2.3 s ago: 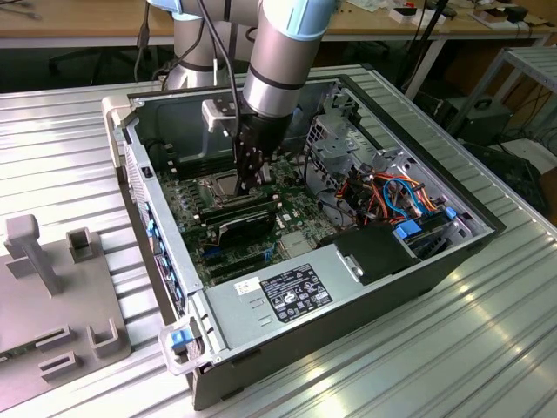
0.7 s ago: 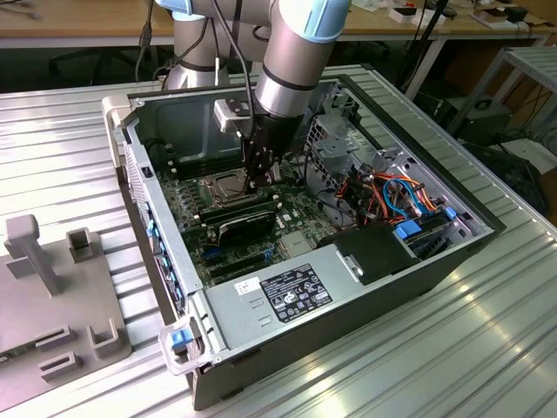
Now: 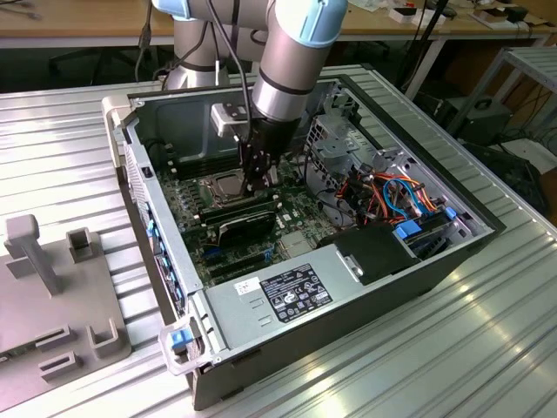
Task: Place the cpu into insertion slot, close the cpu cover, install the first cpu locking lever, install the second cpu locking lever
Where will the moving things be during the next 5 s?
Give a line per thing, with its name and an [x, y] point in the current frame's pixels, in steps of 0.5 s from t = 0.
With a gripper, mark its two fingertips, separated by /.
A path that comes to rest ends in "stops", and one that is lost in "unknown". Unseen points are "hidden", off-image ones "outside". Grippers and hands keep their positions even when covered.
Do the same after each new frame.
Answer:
gripper: [247, 193]/[248, 193] [245, 194]/[245, 195] [244, 195]/[244, 195] [243, 196]/[243, 196] [239, 197]/[239, 197] [237, 197]/[238, 197] stops

